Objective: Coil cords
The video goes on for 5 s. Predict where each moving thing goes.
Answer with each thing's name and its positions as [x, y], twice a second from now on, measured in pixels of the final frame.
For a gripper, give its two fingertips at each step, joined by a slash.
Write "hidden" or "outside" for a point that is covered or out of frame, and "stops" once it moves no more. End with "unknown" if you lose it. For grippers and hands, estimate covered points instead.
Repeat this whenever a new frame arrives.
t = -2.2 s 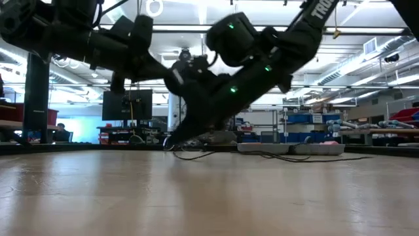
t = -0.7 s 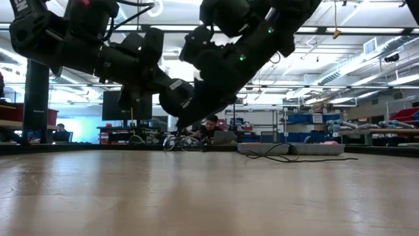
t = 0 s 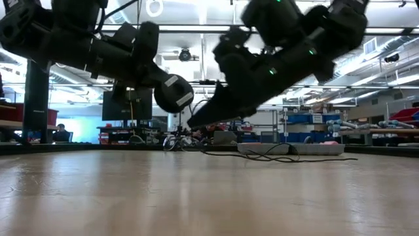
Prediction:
black spool with white labels: [174, 94] [176, 79] [177, 75] [179, 73] [180, 73] [182, 75] [187, 82] [191, 85] [191, 83] stops
robot's left gripper: [176, 82]/[176, 82] [178, 67]/[178, 67] [178, 62]/[178, 62] [182, 58]/[182, 58] [184, 58]/[184, 58] [187, 62]/[187, 62] [187, 69]/[187, 69] [184, 84]/[184, 84] [184, 85]/[184, 85] [183, 75]/[183, 75] [178, 78]/[178, 78]
robot's right gripper: [190, 124]/[190, 124] [209, 133]/[210, 134] [236, 131]/[239, 133] [211, 92]/[213, 95] [198, 80]/[199, 84] [197, 76]/[197, 76] [201, 73]/[201, 73] [201, 64]/[201, 64] [224, 80]/[224, 80] [267, 89]/[267, 89] [239, 128]/[240, 129]

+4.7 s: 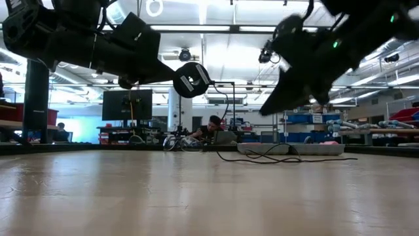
black spool with white labels: [191, 80] [190, 81] [189, 82] [190, 79] [190, 77] [190, 76] [188, 76] [180, 78] [176, 77] [176, 70] [175, 62]
thin black cord: [263, 153] [263, 153] [263, 153] [264, 153] [263, 153] [262, 152] [259, 153] stops
robot's left gripper: [179, 76]/[179, 76] [178, 78]/[178, 78] [177, 79]/[177, 79] [178, 77]/[178, 77] [179, 69]/[179, 69] [180, 66]/[180, 66] [182, 62]/[182, 62] [171, 69]/[171, 69] [164, 71]/[164, 71] [165, 58]/[165, 58] [164, 56]/[164, 56]
robot's right gripper: [262, 113]/[262, 113] [229, 124]/[231, 125] [222, 116]/[227, 118] [219, 115]/[220, 115] [228, 139]/[228, 139] [203, 120]/[203, 120] [185, 105]/[185, 105] [195, 120]/[198, 121] [270, 100]/[273, 100] [238, 114]/[241, 116] [202, 133]/[208, 133]

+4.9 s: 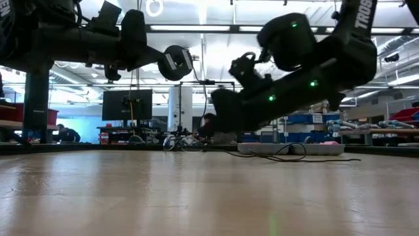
black spool with white labels: [175, 63] [175, 60] [175, 57] [176, 68] [174, 81] [172, 73] [173, 66] [177, 60] [177, 67] [177, 75] [177, 84]
thin black cord: [256, 152] [257, 152] [257, 151] [245, 151] [244, 151] [241, 153] [239, 153] [240, 152] [239, 151] [237, 149] [235, 147]
robot's left gripper: [164, 56]/[164, 56] [164, 54]/[164, 54] [164, 52]/[164, 52] [165, 60]/[165, 60] [164, 73]/[164, 73] [152, 69]/[152, 69] [164, 56]/[164, 56] [166, 52]/[166, 52] [166, 51]/[166, 51] [169, 67]/[169, 67] [174, 74]/[174, 74]
robot's right gripper: [204, 128]/[209, 128] [198, 141]/[204, 140] [193, 139]/[193, 139] [167, 153]/[167, 153] [178, 156]/[178, 156] [197, 135]/[199, 135] [197, 107]/[200, 109] [192, 116]/[198, 119] [189, 121]/[189, 122] [156, 114]/[156, 114] [152, 114]/[152, 114]

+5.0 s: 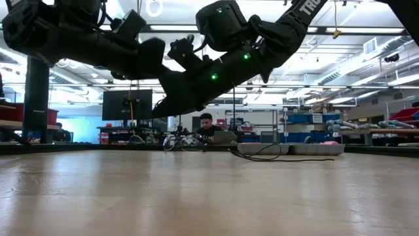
black spool with white labels: [177, 84] [178, 98] [182, 104] [182, 90] [179, 76] [177, 73] [175, 66] [181, 69] [181, 69] [179, 77] [186, 84]
robot's left gripper: [174, 74]/[174, 74] [171, 86]/[171, 86] [175, 91]/[175, 91] [173, 79]/[173, 79] [169, 70]/[169, 70] [166, 67]/[166, 67] [164, 60]/[164, 60] [171, 61]/[171, 61] [171, 62]/[171, 62] [172, 65]/[172, 65] [173, 76]/[173, 76]
robot's right gripper: [152, 114]/[152, 114] [155, 107]/[155, 107] [177, 102]/[177, 102] [187, 117]/[187, 117] [178, 129]/[179, 129] [186, 122]/[191, 123] [218, 98]/[223, 101] [197, 90]/[197, 90] [192, 92]/[192, 92] [187, 83]/[187, 83] [248, 82]/[248, 82]

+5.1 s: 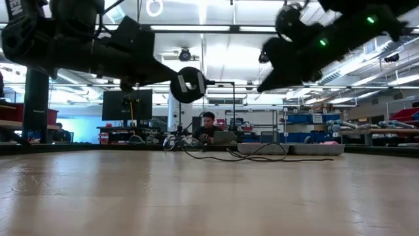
black spool with white labels: [189, 85] [202, 86] [215, 88] [218, 88] [218, 89] [217, 89] [216, 91] [214, 94] [210, 92] [204, 76] [206, 68]
robot's left gripper: [178, 75]/[178, 75] [210, 78]/[210, 78] [209, 77]/[209, 77] [206, 87]/[206, 87] [207, 79]/[207, 79] [208, 78]/[208, 78] [207, 81]/[207, 81] [206, 84]/[206, 84] [201, 87]/[201, 87] [193, 62]/[193, 62] [194, 59]/[194, 59]
robot's right gripper: [258, 89]/[258, 89] [234, 108]/[234, 108] [215, 106]/[215, 106] [203, 88]/[203, 88] [254, 90]/[254, 90] [219, 120]/[219, 120] [213, 116]/[213, 116] [195, 101]/[195, 101] [207, 87]/[207, 87] [265, 104]/[266, 104] [214, 114]/[218, 115]

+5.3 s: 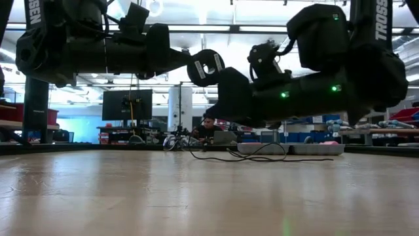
black spool with white labels: [206, 68] [205, 68] [202, 102] [201, 120] [199, 120] [195, 112] [190, 101] [184, 89] [181, 81] [187, 85] [192, 84]
thin black cord: [242, 153] [240, 153] [237, 153] [237, 154] [241, 154] [247, 153] [248, 151] [248, 150] [249, 148] stops
robot's left gripper: [194, 59]/[194, 59] [194, 60]/[194, 60] [200, 84]/[200, 84] [196, 105]/[196, 105] [195, 104]/[195, 104] [192, 100]/[192, 100] [196, 89]/[196, 89] [176, 79]/[176, 79] [171, 70]/[171, 70] [177, 80]/[177, 80] [186, 73]/[186, 73]
robot's right gripper: [208, 113]/[214, 114] [200, 118]/[200, 118] [171, 116]/[171, 116] [180, 112]/[180, 112] [208, 104]/[208, 104] [218, 104]/[218, 104] [227, 116]/[228, 116] [261, 134]/[265, 131] [217, 120]/[221, 121] [215, 104]/[216, 106] [205, 94]/[206, 96]

